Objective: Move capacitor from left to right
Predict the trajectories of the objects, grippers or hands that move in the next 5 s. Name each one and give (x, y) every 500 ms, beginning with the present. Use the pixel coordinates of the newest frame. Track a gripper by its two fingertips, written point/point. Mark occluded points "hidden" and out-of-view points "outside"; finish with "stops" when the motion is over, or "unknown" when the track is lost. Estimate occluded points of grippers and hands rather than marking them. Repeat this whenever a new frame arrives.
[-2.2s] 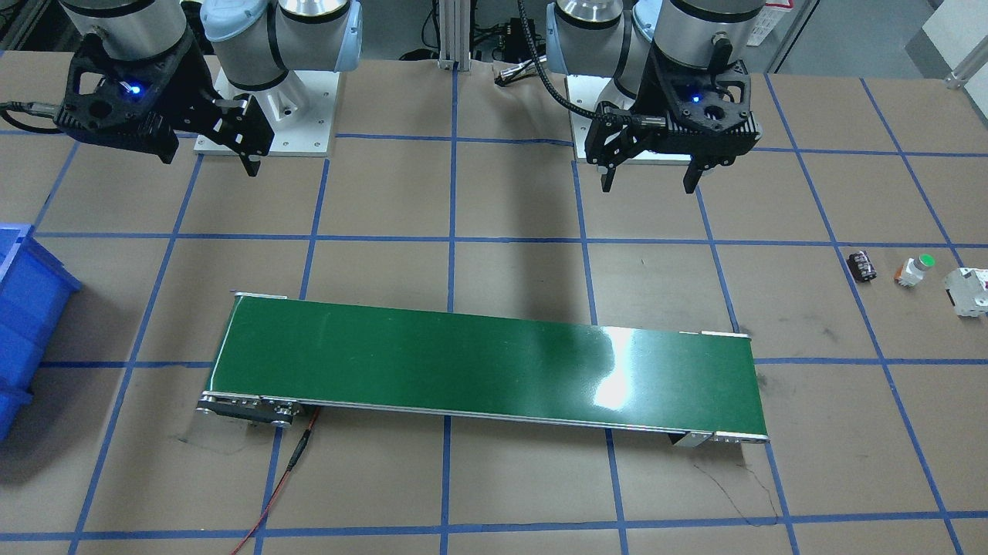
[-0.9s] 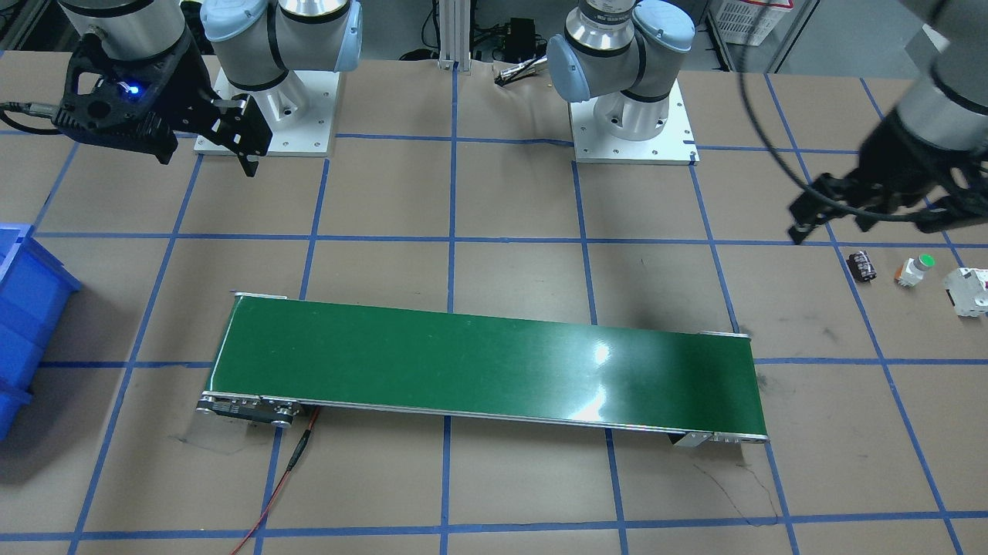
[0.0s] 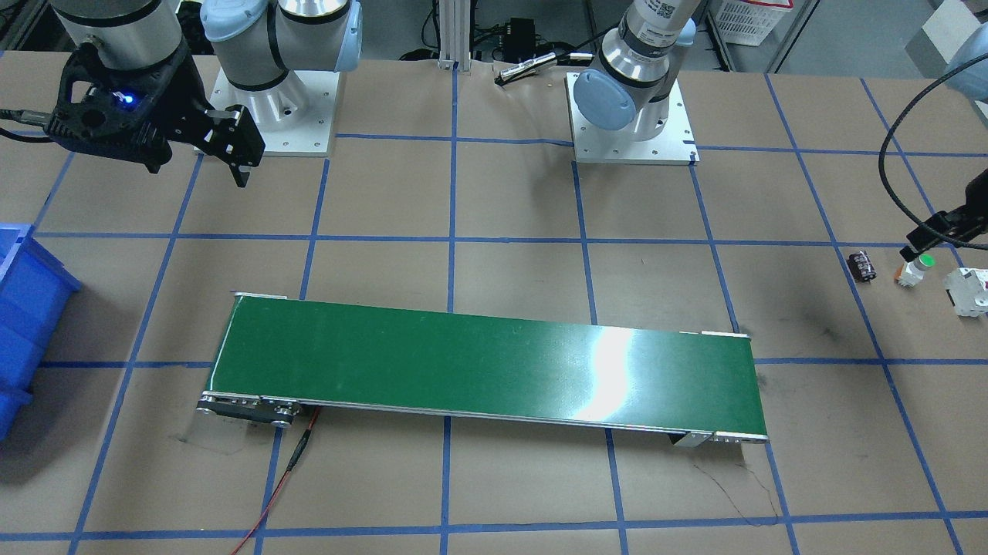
black cylindrical capacitor: (861, 265) (861, 265) (861, 265) (861, 265) (861, 265) (866, 265) (880, 276) (891, 312) (752, 355) (725, 372) (718, 379)
robot's left gripper: (949, 246)/(905, 259) (906, 258)/(863, 267) (888, 258)/(846, 266) (875, 263)/(839, 269) (868, 265)/(833, 271) (858, 267)/(843, 269) (899, 282)/(880, 284) (869, 348)/(844, 347) (745, 365)/(723, 363) (726, 378)/(705, 376) (726, 384)/(702, 383)
robot's right gripper: (242, 182)/(161, 170) (275, 196)/(195, 200) (283, 201)/(205, 207) (284, 205)/(206, 210) (285, 205)/(207, 211) (286, 205)/(208, 211) (285, 209)/(208, 215) (284, 217)/(207, 222) stops

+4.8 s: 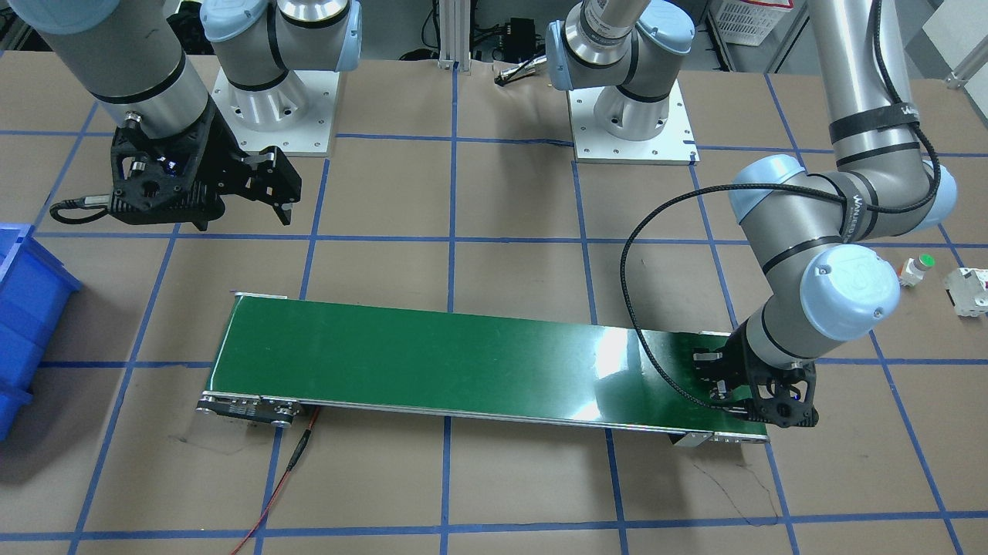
black cylindrical capacitor: (722, 379) (711, 379) (688, 379) (653, 379) (619, 379) (592, 378) (570, 375) (543, 373) (514, 370) (486, 368) (459, 365)
robot's left gripper: (725, 383)/(704, 381) (729, 385)/(684, 383) (717, 338)/(653, 333) (720, 241)/(647, 234) (684, 185)/(609, 177) (681, 170)/(605, 161) (681, 174)/(605, 165) (682, 178)/(606, 169) stops
robot's right gripper: (286, 219)/(209, 224) (284, 220)/(208, 225) (286, 224)/(210, 229) (310, 253)/(240, 263) (297, 318)/(232, 331) (303, 330)/(243, 345) (305, 334)/(246, 348) (307, 339)/(249, 352) stops

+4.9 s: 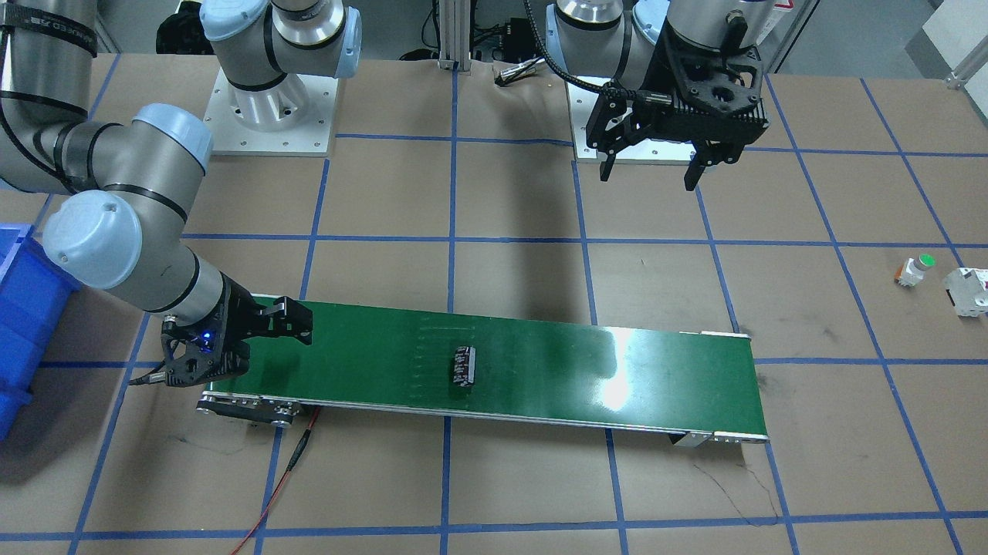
black cylindrical capacitor: (463, 365) (434, 363) (406, 361) (378, 359) (351, 356) (322, 355) (294, 355) (267, 360) hidden hidden hidden
robot's right gripper: (309, 340)/(252, 353) (309, 341)/(254, 353) (312, 344)/(256, 353) (314, 344)/(258, 350) (328, 344)/(274, 347) (335, 344)/(283, 347) (321, 347)/(286, 350) (264, 356)/(240, 359) (62, 336)/(32, 342) outside outside

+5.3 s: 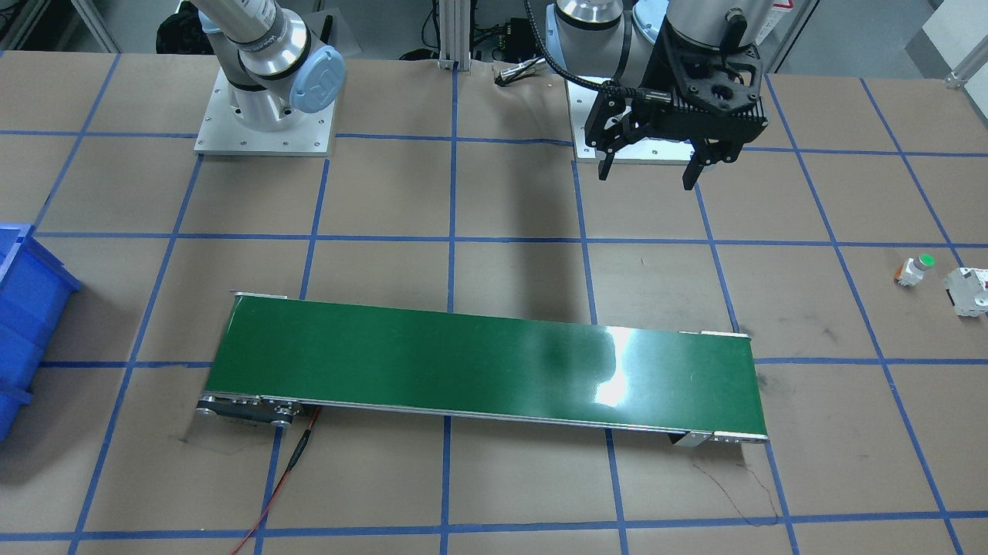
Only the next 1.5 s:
robot's right gripper: outside (7, 255)/outside (160, 178)/(77, 192) (274, 158)/(195, 164)

